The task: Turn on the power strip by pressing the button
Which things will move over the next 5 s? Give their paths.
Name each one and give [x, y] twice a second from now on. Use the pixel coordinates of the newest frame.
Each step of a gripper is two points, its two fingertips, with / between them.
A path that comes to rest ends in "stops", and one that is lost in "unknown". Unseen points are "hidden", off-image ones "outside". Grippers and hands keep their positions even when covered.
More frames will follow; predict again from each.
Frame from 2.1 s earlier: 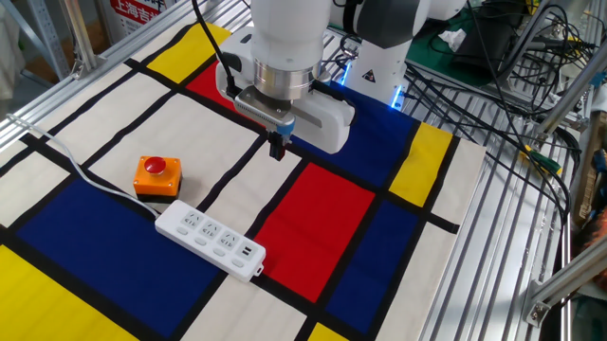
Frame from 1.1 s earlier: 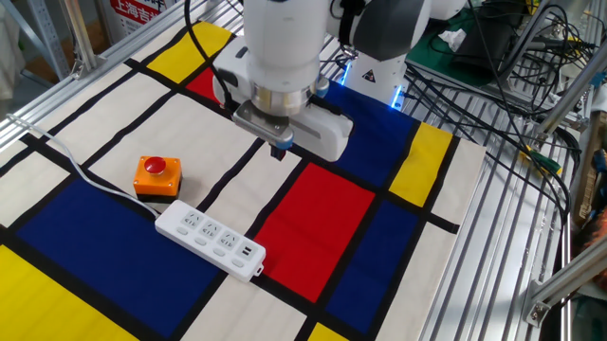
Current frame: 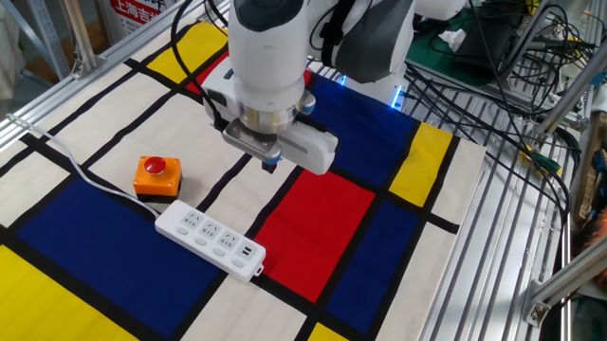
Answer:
gripper: [269, 169]/[269, 169] [258, 179]/[258, 179] [253, 183]/[253, 183] [253, 184]/[253, 184] [253, 183]/[253, 183] [253, 186]/[253, 186] [244, 192]/[244, 192] [240, 198]/[240, 198] [240, 213]/[240, 213] [236, 221]/[236, 221] [234, 222]/[234, 222]

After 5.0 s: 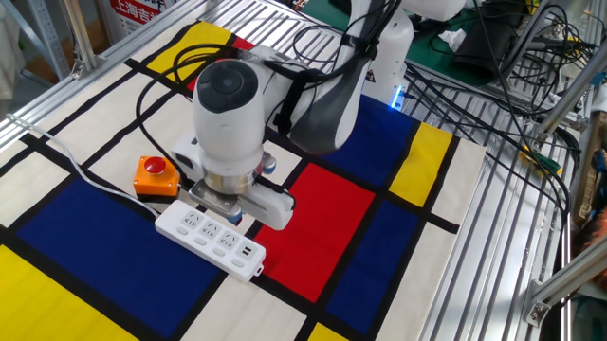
gripper: [235, 221]/[235, 221] [218, 223]/[218, 223] [211, 229]/[211, 229] [199, 231]/[199, 231] [199, 233]/[199, 233] [199, 235]/[199, 235] [199, 237]/[199, 237] [195, 238]/[195, 238] [195, 239]/[195, 239] [190, 241]/[190, 241] [196, 241]/[196, 241]

